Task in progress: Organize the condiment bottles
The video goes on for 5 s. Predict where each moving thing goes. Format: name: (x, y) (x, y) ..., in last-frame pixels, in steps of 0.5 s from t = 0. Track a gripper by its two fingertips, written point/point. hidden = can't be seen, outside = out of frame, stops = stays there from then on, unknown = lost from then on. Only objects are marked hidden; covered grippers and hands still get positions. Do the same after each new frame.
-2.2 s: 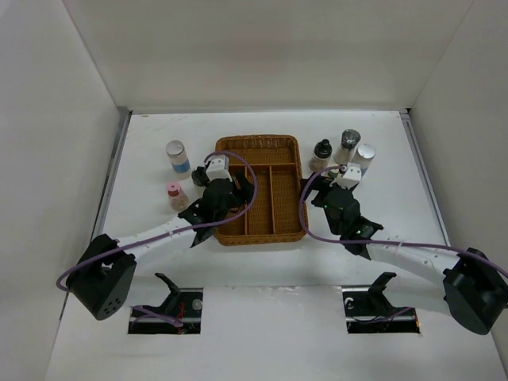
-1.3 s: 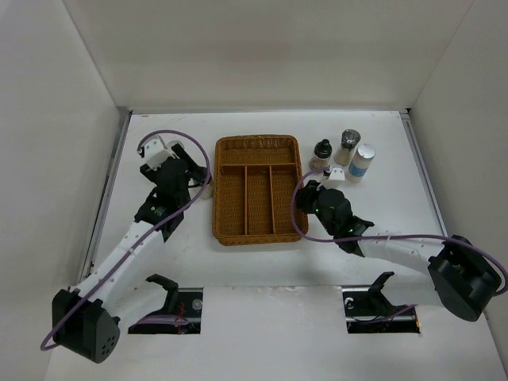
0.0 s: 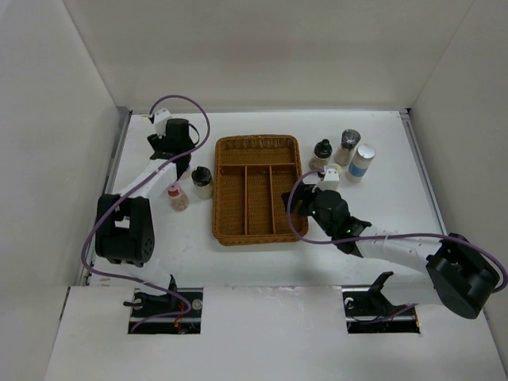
silver-lidded blue-label jar: (178, 157) hidden (231, 136) (233, 147) stops
pink-capped bottle: (177, 196) (177, 196) (177, 196) (177, 196) (177, 196) hidden hidden hidden (213, 177) (256, 171) (258, 174)
robot's left gripper: (165, 152)/(181, 144) (179, 108)/(198, 101) (222, 125)/(240, 122) (222, 137)/(244, 133) (204, 131)/(230, 124) (158, 184)/(176, 172) (165, 191)/(181, 180) (157, 189)/(170, 180) (195, 171)/(211, 167) (248, 160)/(263, 159) (252, 161)/(267, 161)
robot's right gripper: (282, 194)/(301, 194) (282, 195)/(300, 194) (282, 194)/(301, 194) (282, 195)/(301, 194) (282, 195)/(301, 194) (282, 196)/(301, 196) (282, 196)/(301, 196) (281, 196)/(301, 196) (283, 193)/(303, 193) (290, 187)/(310, 189) (291, 186)/(310, 188)

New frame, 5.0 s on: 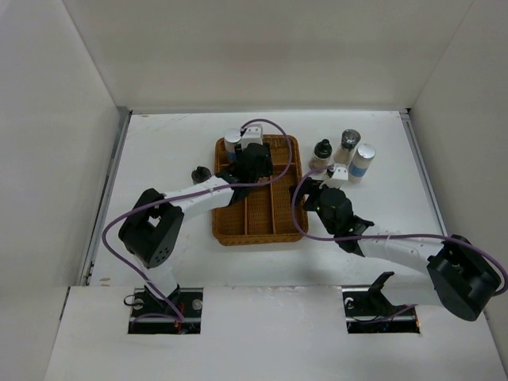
black-capped bottle of pale powder: (202, 182) (202, 182) hidden hidden hidden hidden (260, 200) (259, 204) (257, 209) stops
robot's left gripper: (252, 161)/(267, 161) (245, 162)/(267, 161) (190, 165)/(214, 158) (188, 177)/(212, 172) (191, 177)/(210, 173) (208, 161)/(229, 159) (252, 185)/(272, 188) (252, 183)/(273, 186) (245, 195)/(265, 198) (243, 190)/(270, 193) (209, 176)/(215, 174)
robot's right gripper: (291, 186)/(310, 188) (290, 186)/(311, 188) (290, 187)/(311, 189) (289, 189)/(310, 191) (288, 189)/(309, 191) (288, 190)/(309, 192) (300, 184)/(321, 188) (304, 183)/(323, 187) (304, 184)/(323, 188) (313, 186)/(316, 186) (324, 168)/(327, 169)

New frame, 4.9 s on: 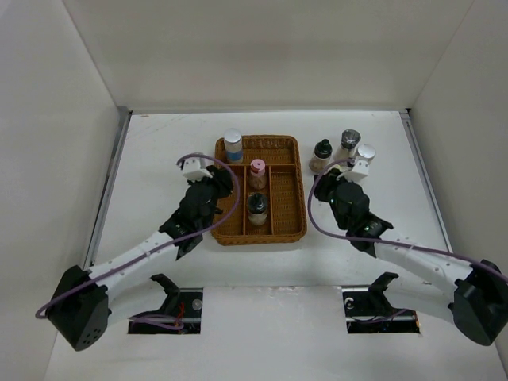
silver-lidded blue-label jar: (361, 163) (361, 163) (361, 163) (367, 158) (349, 149) (294, 143) (282, 145) stops
robot's left gripper: (220, 171)/(228, 169) (196, 192)/(203, 188) (199, 193)/(207, 189) (199, 192)/(207, 188) (197, 193)/(206, 189) stops
robot's right gripper: (316, 175)/(319, 175) (367, 138)/(391, 151) (358, 150)/(383, 160) (362, 152)/(380, 160) (348, 115)/(369, 121) (279, 126)/(297, 125) (273, 137)/(292, 135) (275, 129)/(300, 128) (316, 132)/(341, 136) (313, 144)/(336, 147) (317, 146)/(333, 148)

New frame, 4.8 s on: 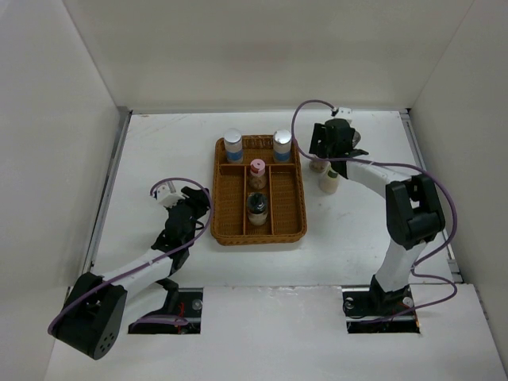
black-capped bottle of brown spice: (321, 156) (322, 150) (302, 153) (296, 161) (290, 169) (285, 175) stops
clear-topped grinder bottle: (347, 147) (347, 147) (347, 147) (347, 147) (347, 147) hidden (347, 147) (347, 147) (351, 145) (323, 164) (295, 184)
robot's right gripper: (315, 144)/(336, 147) (317, 142)/(334, 144) (302, 136)/(320, 137) (279, 163)/(296, 162) (275, 165)/(296, 163) (309, 144)/(324, 145) (343, 133)/(367, 141) (339, 132)/(360, 138) (345, 133)/(363, 138) (328, 127)/(348, 130) (286, 169)/(305, 167)

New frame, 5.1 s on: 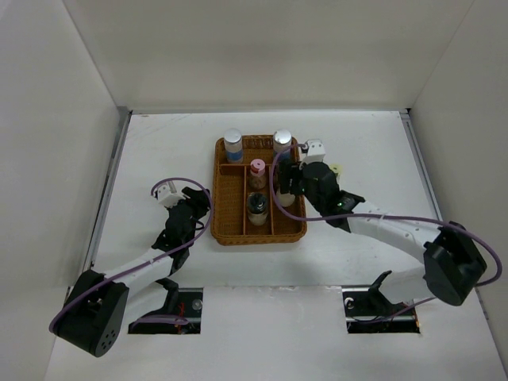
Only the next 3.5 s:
yellow-capped bottle: (331, 179) (331, 179) hidden (331, 179) (325, 179) (313, 187) (302, 200) (291, 214)
robot's right gripper: (279, 175)/(298, 173) (274, 178)/(293, 174) (282, 167)/(305, 163) (324, 167)/(344, 171) (327, 167)/(341, 171) (300, 188)/(315, 188) (284, 210)/(298, 207) (284, 198)/(309, 193)

